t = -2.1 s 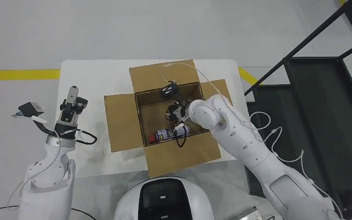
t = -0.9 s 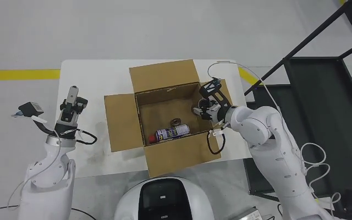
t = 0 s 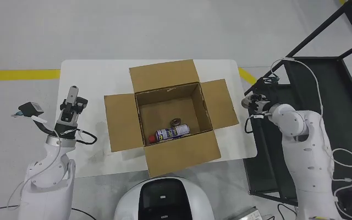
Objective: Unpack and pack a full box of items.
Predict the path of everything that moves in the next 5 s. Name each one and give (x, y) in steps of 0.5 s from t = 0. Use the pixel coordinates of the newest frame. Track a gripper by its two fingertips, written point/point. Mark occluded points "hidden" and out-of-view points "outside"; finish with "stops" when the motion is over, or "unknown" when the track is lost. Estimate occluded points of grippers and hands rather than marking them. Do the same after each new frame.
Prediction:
black cylindrical part: (247, 102) (239, 110) (237, 108) (235, 107) (237, 107) (237, 107) hidden hidden (237, 107) stops
robot's right gripper: (243, 100)/(253, 99) (235, 107)/(244, 107) (229, 104)/(238, 104) (223, 104)/(242, 105) (236, 87)/(261, 90) (206, 102)/(232, 89) (202, 109)/(227, 95) (174, 128)/(194, 106) (168, 129)/(190, 113) (169, 127)/(190, 111) (162, 128)/(183, 118)

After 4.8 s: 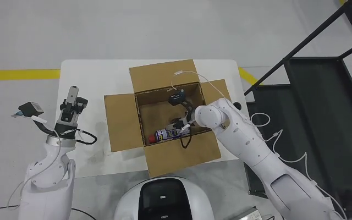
brown metal ring part: (175, 122) hidden hidden hidden hidden hidden hidden hidden (173, 121) (170, 116) (178, 110)
robot's right gripper: (165, 129)/(187, 117) (160, 125)/(182, 117) (160, 124)/(182, 118) (160, 125)/(177, 120) (166, 120)/(166, 120) (167, 118)/(167, 118) (160, 123)/(179, 108) (162, 126)/(179, 110) (163, 126)/(177, 112) (166, 117)/(172, 110) (173, 114)/(179, 107)

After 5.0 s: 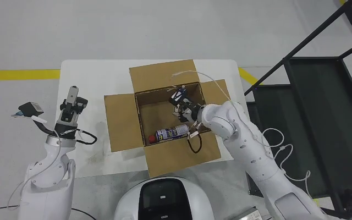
brown metal ring part: (178, 110) (196, 104) (214, 103) (233, 102) (243, 103) (247, 105) (243, 116) (240, 118) stops
robot's right gripper: (173, 114)/(179, 107) (189, 108)/(197, 100) (189, 108)/(197, 100) (226, 101)/(234, 95) (233, 104)/(241, 99) (237, 105)/(245, 101) (239, 118)/(247, 115) (232, 120)/(239, 117) (230, 119)/(237, 116) (230, 116)/(252, 111) (239, 104)/(263, 97)

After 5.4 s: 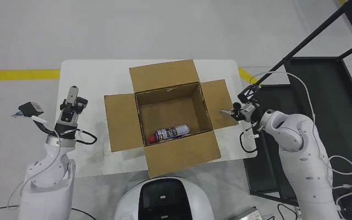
robot's right gripper: (220, 113)/(241, 94) (219, 115)/(239, 95) (194, 134)/(202, 101) (187, 132)/(194, 98) (183, 132)/(186, 98) (174, 139)/(171, 108) (174, 136)/(172, 106) (173, 140)/(169, 110) (173, 143)/(167, 115) (171, 142)/(165, 117) (166, 135)/(164, 123)

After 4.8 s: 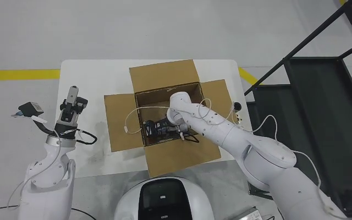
blue spray can with red cap: (169, 131) (167, 123) (169, 114) (185, 112) (200, 106) (215, 101) (241, 108) (248, 110) (252, 116) (257, 123) (257, 126)
robot's right gripper: (168, 137)/(165, 124) (166, 131)/(164, 119) (170, 125)/(170, 111) (181, 124)/(184, 108) (181, 124)/(184, 108) (198, 114)/(203, 98) (237, 114)/(246, 102) (241, 115)/(250, 103) (241, 115)/(250, 102) (253, 124)/(264, 114) (248, 130)/(258, 121)

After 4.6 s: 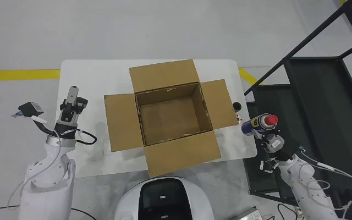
blue spray can with red cap: (259, 125) (256, 126) (254, 130) (244, 130) (245, 129) (243, 132) stops
robot's right gripper: (251, 128)/(261, 118) (248, 130)/(258, 121) (247, 133)/(256, 124) (237, 133)/(246, 125) (238, 131)/(247, 123) (235, 136)/(252, 124) (235, 143)/(256, 127) (236, 147)/(257, 130) (235, 146)/(255, 130) (229, 142)/(249, 126) (227, 137)/(241, 125)

